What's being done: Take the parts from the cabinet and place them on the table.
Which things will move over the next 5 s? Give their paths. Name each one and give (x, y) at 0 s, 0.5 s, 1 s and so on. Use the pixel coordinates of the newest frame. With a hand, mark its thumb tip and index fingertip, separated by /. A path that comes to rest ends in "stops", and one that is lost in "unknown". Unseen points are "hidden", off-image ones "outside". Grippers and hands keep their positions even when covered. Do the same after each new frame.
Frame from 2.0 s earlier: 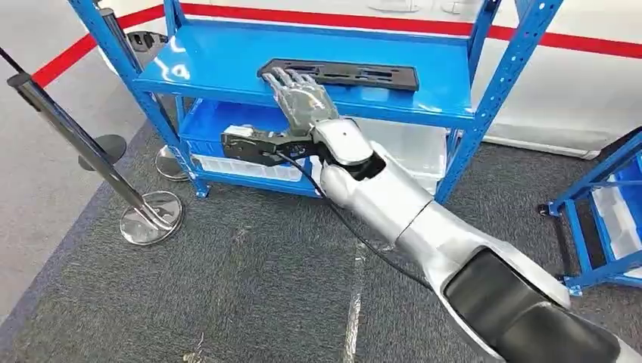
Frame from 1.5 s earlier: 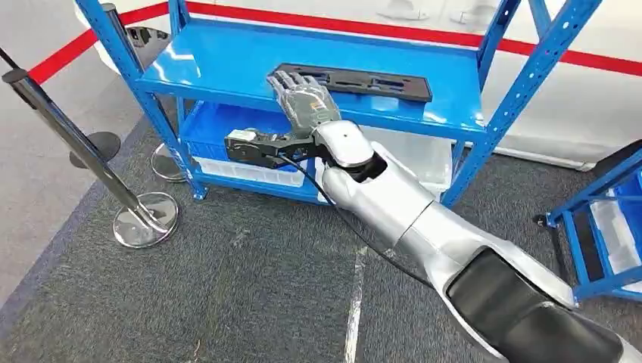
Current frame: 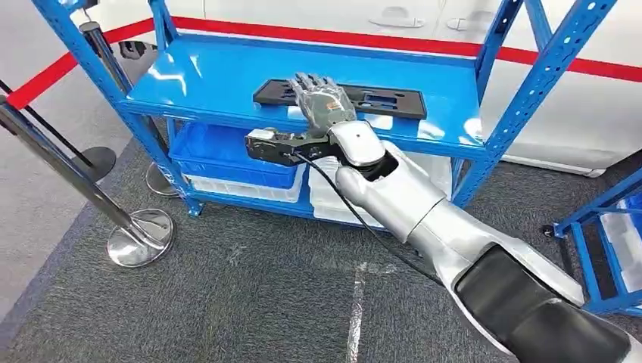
black license plate holder: (339, 98) (346, 101) (344, 102) (345, 106) (350, 112) (341, 116) (344, 122) (349, 129) (350, 135) (344, 140) (354, 144)
right robot hand: (307, 111)/(290, 80) (309, 113)/(293, 83) (313, 114)/(297, 85) (316, 115)/(301, 87) (320, 118)/(307, 91) (325, 118)/(313, 90) (328, 122)/(316, 93) (330, 130)/(316, 105) (330, 134)/(316, 111) (330, 137)/(317, 114) (332, 140)/(318, 118)

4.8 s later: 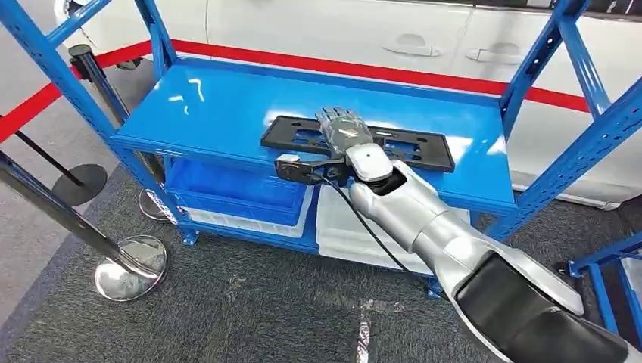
black license plate holder: (356, 142) (345, 147) (339, 152) (339, 155) (353, 161) (340, 165) (355, 164) (355, 169) (356, 165) (350, 152) (317, 112)
right robot hand: (330, 137)/(317, 114) (334, 146)/(320, 125) (335, 155)/(323, 134) (336, 163)/(324, 142) (336, 163)/(323, 142) (347, 161)/(335, 136) (352, 167)/(341, 134) (355, 174)/(341, 153) (355, 171)/(341, 151) (351, 160)/(334, 138) (328, 130)/(303, 101)

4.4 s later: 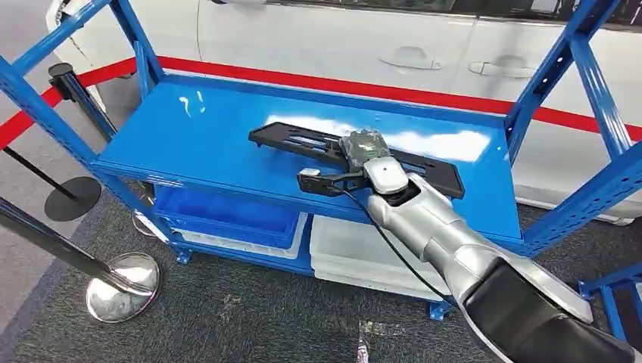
black license plate holder: (356, 159) (324, 120) (292, 81) (266, 52) (269, 64) (275, 64) (275, 47) (278, 44) (278, 62) (273, 74) (273, 76)
right robot hand: (355, 166)/(340, 145) (332, 136)/(309, 109) (309, 105)/(278, 72) (293, 82)/(255, 45) (302, 91)/(263, 56) (309, 92)/(271, 57) (317, 80)/(278, 42) (321, 78)/(282, 40) (316, 89)/(277, 53) (302, 97)/(262, 62) (297, 98)/(257, 63)

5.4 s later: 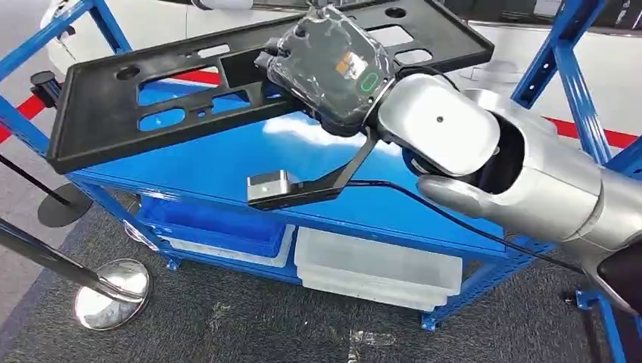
black license plate holder: (280, 75) (273, 79) (282, 77) (276, 82) (286, 83) (296, 83) (302, 84) (307, 85) (317, 81) (316, 84) (327, 78)
right robot hand: (302, 98)/(262, 63) (296, 102)/(256, 67) (302, 100)/(262, 65) (297, 105)/(257, 71) (304, 107)/(266, 73) (312, 109)/(274, 76) (318, 111)/(281, 78) (324, 111)/(288, 78) (334, 106)/(299, 73) (333, 108)/(299, 75) (339, 102)/(305, 69)

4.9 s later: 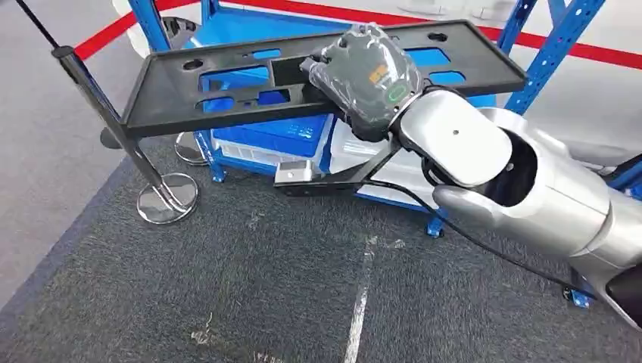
black license plate holder: (327, 77) (326, 82) (327, 84) (331, 75) (349, 71) (368, 66) (386, 61) (405, 56) (422, 48) (435, 34) (442, 30)
right robot hand: (339, 101)/(305, 68) (339, 105)/(305, 73) (340, 107)/(306, 76) (344, 98)/(310, 68) (360, 94)/(328, 63) (376, 89)/(346, 59) (392, 84)/(364, 54) (409, 78)/(381, 47) (425, 69)/(397, 39) (436, 56)/(408, 26) (441, 52)/(413, 22)

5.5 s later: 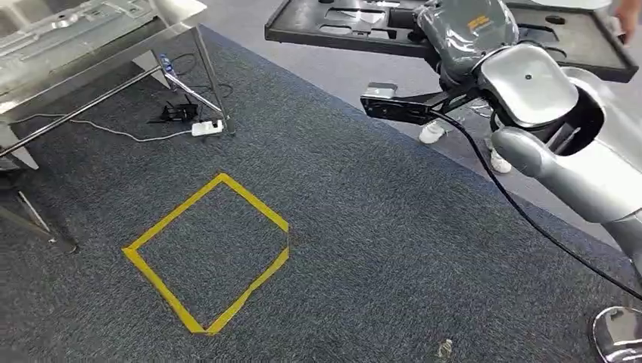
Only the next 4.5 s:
black license plate holder: (448, 26) (447, 30) (432, 33) (428, 32) (428, 31) (427, 30) (429, 28) (433, 26) (427, 27) (455, 16)
right robot hand: (446, 48)/(417, 18) (444, 52)/(415, 22) (432, 53)/(405, 22) (429, 53)/(402, 21) (429, 52)/(402, 21) (429, 51)/(401, 20) (430, 49)/(402, 18) (433, 47)/(405, 16) (428, 48)/(400, 17) (454, 37)/(426, 9)

